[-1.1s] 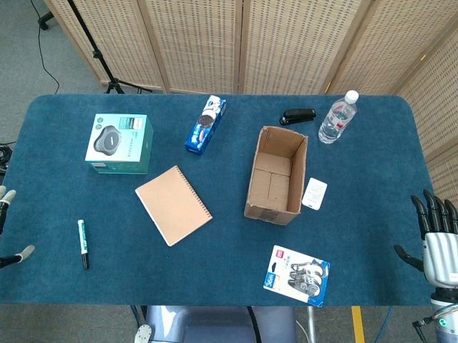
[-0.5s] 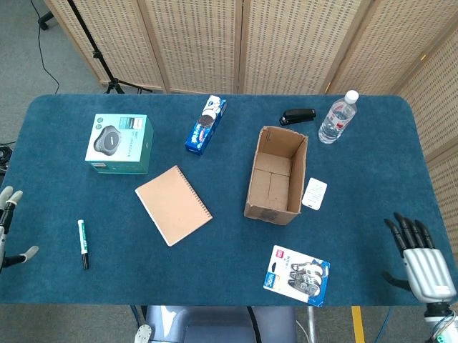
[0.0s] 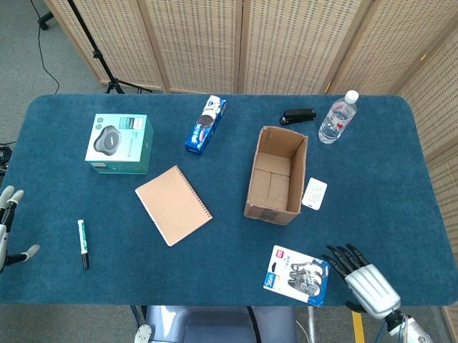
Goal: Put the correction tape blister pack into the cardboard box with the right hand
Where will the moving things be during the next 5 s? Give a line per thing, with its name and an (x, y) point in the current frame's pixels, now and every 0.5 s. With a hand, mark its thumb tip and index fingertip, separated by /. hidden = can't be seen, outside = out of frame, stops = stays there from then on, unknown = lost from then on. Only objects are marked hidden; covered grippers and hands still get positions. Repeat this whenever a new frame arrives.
correction tape blister pack: (297, 276) (297, 276) (297, 276) (291, 273) (318, 254) (389, 213) (381, 178) (338, 161) (307, 164) (299, 165) (296, 167)
left robot hand: (39, 247)/(23, 191) (38, 245)/(22, 190) (37, 244)/(21, 189) (37, 244)/(21, 189) (37, 244)/(20, 189) (35, 243)/(17, 188) (32, 243)/(14, 187) (30, 241)/(11, 186) (29, 241)/(10, 185) (30, 241)/(12, 185) (32, 242)/(14, 186)
right robot hand: (346, 304)/(323, 256) (326, 301)/(301, 256) (309, 297)/(286, 254) (304, 294)/(286, 262) (333, 281)/(318, 244) (397, 241)/(388, 206) (381, 201)/(360, 183) (340, 178)/(310, 158) (313, 188)/(279, 157) (309, 189)/(271, 155) (308, 186)/(263, 151)

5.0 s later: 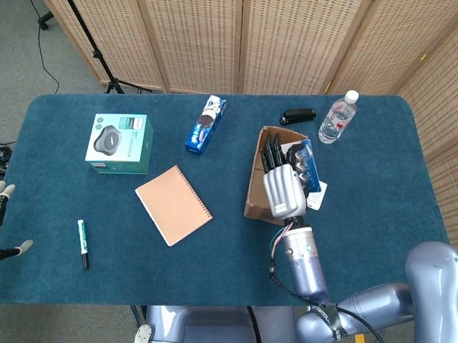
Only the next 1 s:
correction tape blister pack: (296, 167) (273, 170) (272, 173)
right robot hand: (308, 186)/(263, 151) (312, 186)/(267, 147) (333, 171)/(314, 115)

